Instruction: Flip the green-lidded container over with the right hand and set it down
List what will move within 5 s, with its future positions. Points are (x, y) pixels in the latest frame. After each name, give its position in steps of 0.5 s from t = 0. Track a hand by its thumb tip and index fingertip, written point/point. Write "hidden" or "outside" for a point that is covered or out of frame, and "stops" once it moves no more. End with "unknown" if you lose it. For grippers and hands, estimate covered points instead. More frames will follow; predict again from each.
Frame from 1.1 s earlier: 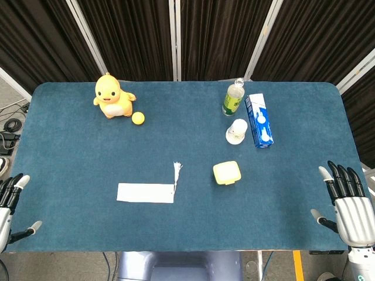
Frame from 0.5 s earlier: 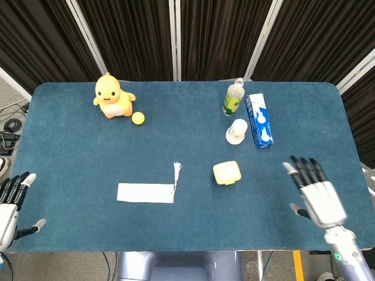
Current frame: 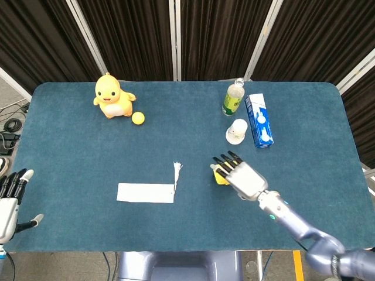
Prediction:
small green and yellow container: (227, 173) (227, 173) (224, 169) (209, 172) (213, 176) (221, 183) (226, 183) (227, 182) (229, 180) (216, 183) (218, 188)
right robot hand: (238, 194)/(212, 166) (214, 184)/(196, 166) (216, 180)/(204, 168) (203, 179)/(196, 160) (206, 184)/(202, 163) (220, 195)/(210, 168) (232, 201)/(212, 177) (226, 198)/(207, 186) (225, 193)/(211, 184) (216, 193)/(201, 177) (216, 199)/(206, 179)

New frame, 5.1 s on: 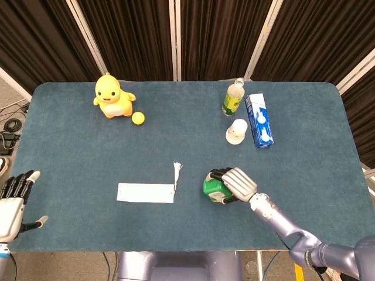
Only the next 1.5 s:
small green and yellow container: (218, 189) (227, 193) (231, 196) (231, 196)
right robot hand: (216, 200)/(207, 179) (232, 207)/(215, 173) (259, 207)/(244, 169) (291, 200)/(288, 158)

